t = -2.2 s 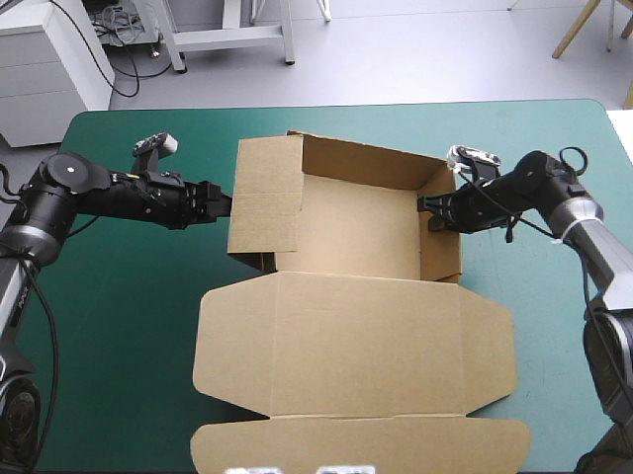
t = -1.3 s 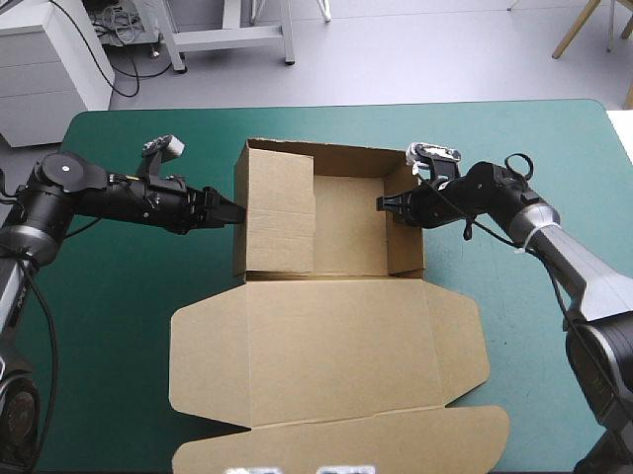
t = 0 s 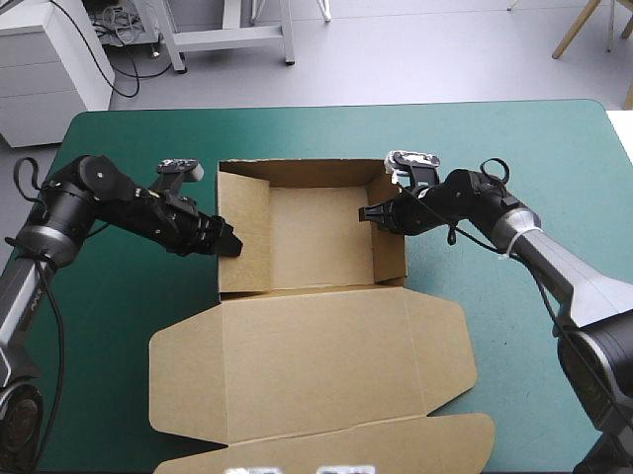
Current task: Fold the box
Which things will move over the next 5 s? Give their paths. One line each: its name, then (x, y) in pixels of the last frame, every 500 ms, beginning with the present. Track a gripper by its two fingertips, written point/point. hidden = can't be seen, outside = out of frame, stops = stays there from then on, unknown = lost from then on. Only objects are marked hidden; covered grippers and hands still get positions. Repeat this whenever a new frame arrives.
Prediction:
brown cardboard box: (315, 325) (308, 323) (301, 323) (348, 319) (345, 327) (341, 328) stops
left gripper: (241, 245)/(237, 253) (237, 240)/(231, 250) (229, 240)/(222, 247) (265, 242)/(257, 243) (270, 248)/(260, 248) (274, 242)/(263, 245) (283, 215)/(270, 230) (281, 193)/(265, 217) (270, 194)/(252, 214) (254, 216)/(230, 208) (221, 276)/(201, 241)
right gripper: (378, 226)/(385, 228) (378, 228)/(385, 230) (381, 233)/(388, 234) (419, 221)/(428, 221) (418, 235)/(429, 235) (416, 235)/(426, 234) (413, 220)/(422, 218) (410, 205)/(419, 201) (408, 192)/(419, 189) (407, 202)/(439, 199) (412, 223)/(454, 218)

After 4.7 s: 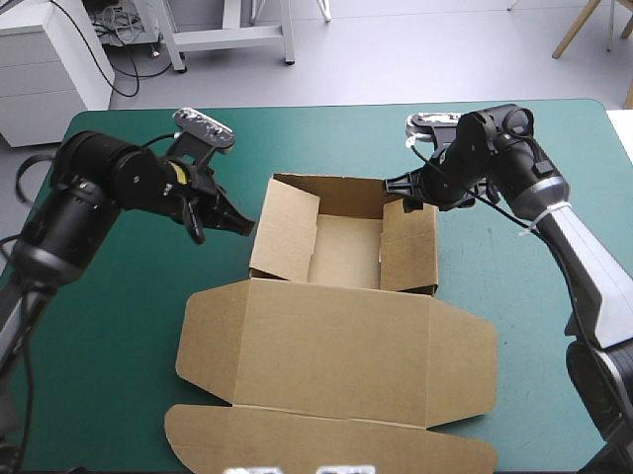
brown cardboard box: (337, 329) (337, 329) (337, 329) (337, 329) (348, 331) (373, 328) (466, 311) (553, 296) (556, 300) stops
left gripper: (244, 229)/(217, 204) (200, 320)/(186, 276) (178, 403)/(170, 343) (163, 457)/(159, 388) (163, 461)/(157, 390) (163, 461)/(157, 390) (162, 458)/(154, 388) stops
right gripper: (407, 210)/(453, 206) (417, 234)/(456, 229) (411, 248)/(446, 244) (416, 253)/(432, 250) (422, 249)/(432, 247) (435, 239)/(444, 237) outside outside outside outside (564, 205)/(629, 209)

